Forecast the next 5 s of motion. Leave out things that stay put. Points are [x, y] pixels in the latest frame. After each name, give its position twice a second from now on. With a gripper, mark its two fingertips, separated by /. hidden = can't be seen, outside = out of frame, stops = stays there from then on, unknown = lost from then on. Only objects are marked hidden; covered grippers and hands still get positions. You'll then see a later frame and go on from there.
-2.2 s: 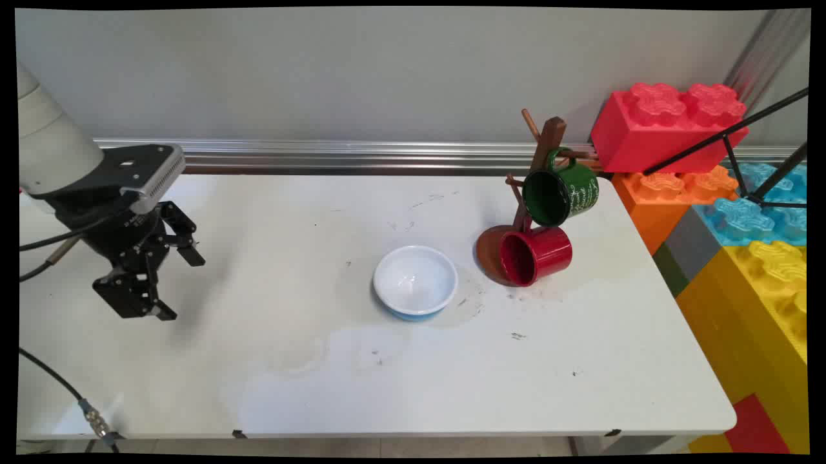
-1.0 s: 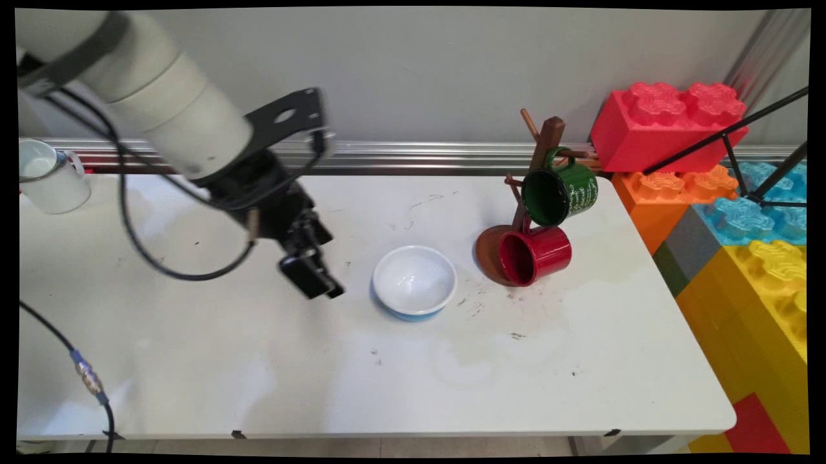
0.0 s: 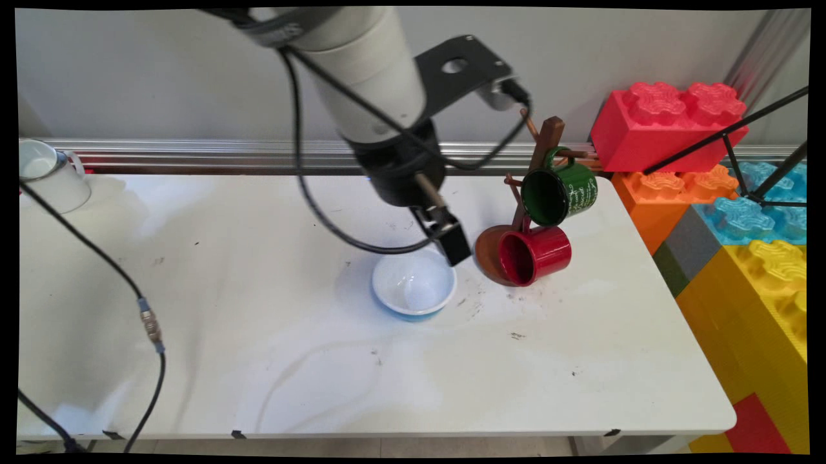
robot gripper: [462, 260]/[440, 210] [521, 252]/[501, 202] [562, 243]/[542, 191] [589, 238]/[566, 187] [604, 232]/[579, 182] [610, 228]/[583, 179] [604, 226]/[580, 177] [604, 223]/[581, 175] [611, 216]/[586, 171] [610, 209]/[588, 171] [600, 204]/[583, 178]

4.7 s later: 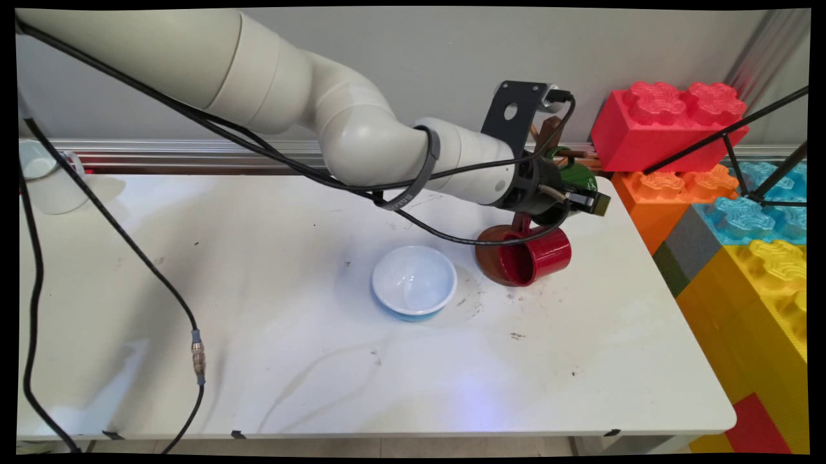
green mug: [560, 192] [560, 192] [560, 190] [567, 183] [576, 183] [577, 189] [576, 196] [554, 201] [512, 201] [462, 192] [410, 179]
robot gripper: [607, 206]/[587, 174] [595, 201]/[579, 181] [592, 196]/[578, 179] [598, 188]/[585, 172] [607, 185]/[594, 170] [609, 190]/[595, 176] [608, 199]/[594, 183] [586, 206]/[573, 189] [543, 208]/[533, 191] [487, 203]/[480, 187] [428, 196]/[423, 179]

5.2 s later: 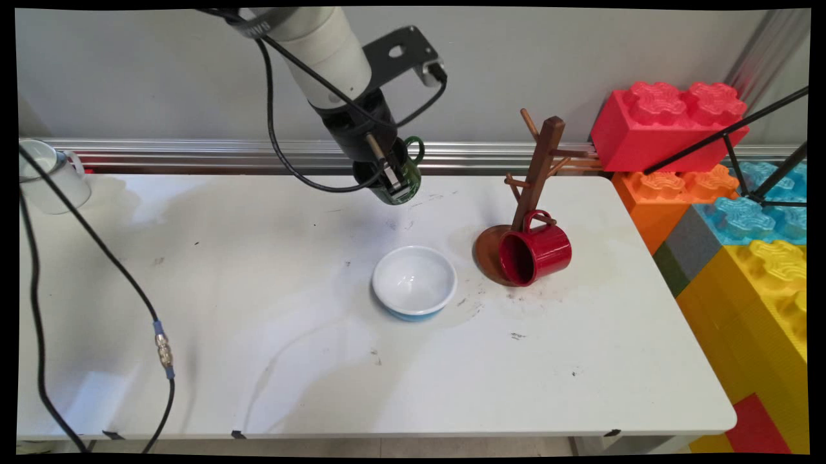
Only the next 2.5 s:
green mug: [388, 174] [396, 188] [403, 202] [413, 210] [424, 217] [432, 223]
robot gripper: [404, 193]/[400, 177] [405, 208]/[403, 190] [407, 222]/[405, 204] [416, 229]/[415, 211] [426, 236]/[426, 218] [434, 242]/[434, 224]

